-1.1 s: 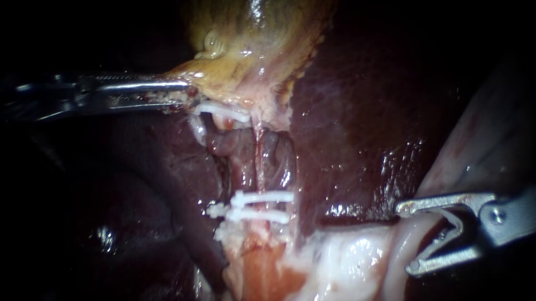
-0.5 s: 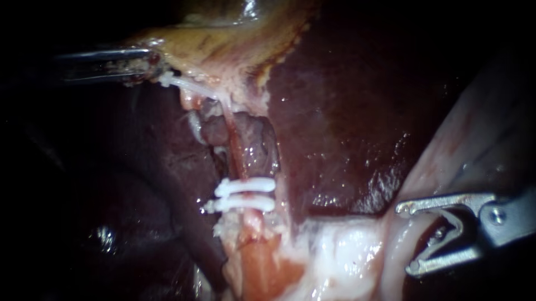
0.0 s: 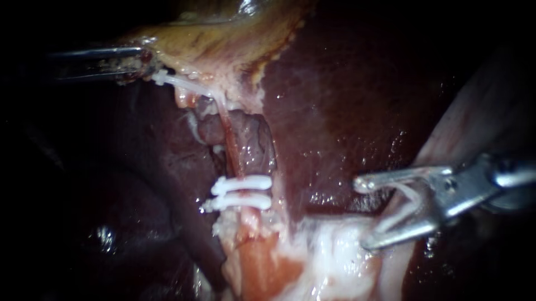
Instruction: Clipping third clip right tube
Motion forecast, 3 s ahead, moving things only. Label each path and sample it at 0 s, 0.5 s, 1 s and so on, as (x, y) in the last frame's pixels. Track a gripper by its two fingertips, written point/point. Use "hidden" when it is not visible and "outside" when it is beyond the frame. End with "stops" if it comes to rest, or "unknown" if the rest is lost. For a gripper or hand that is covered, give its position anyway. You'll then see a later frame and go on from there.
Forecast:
white surgical clip: (394, 205) (290, 174) (250, 149) (221, 133) (211, 131) (212, 136) (217, 142)
right gripper: (356, 184)/(364, 243) (260, 154)/(255, 203) (225, 128)/(215, 176) (195, 112)/(183, 158) (179, 117)/(169, 151) (178, 132)/(174, 149) (183, 145)/(182, 156)

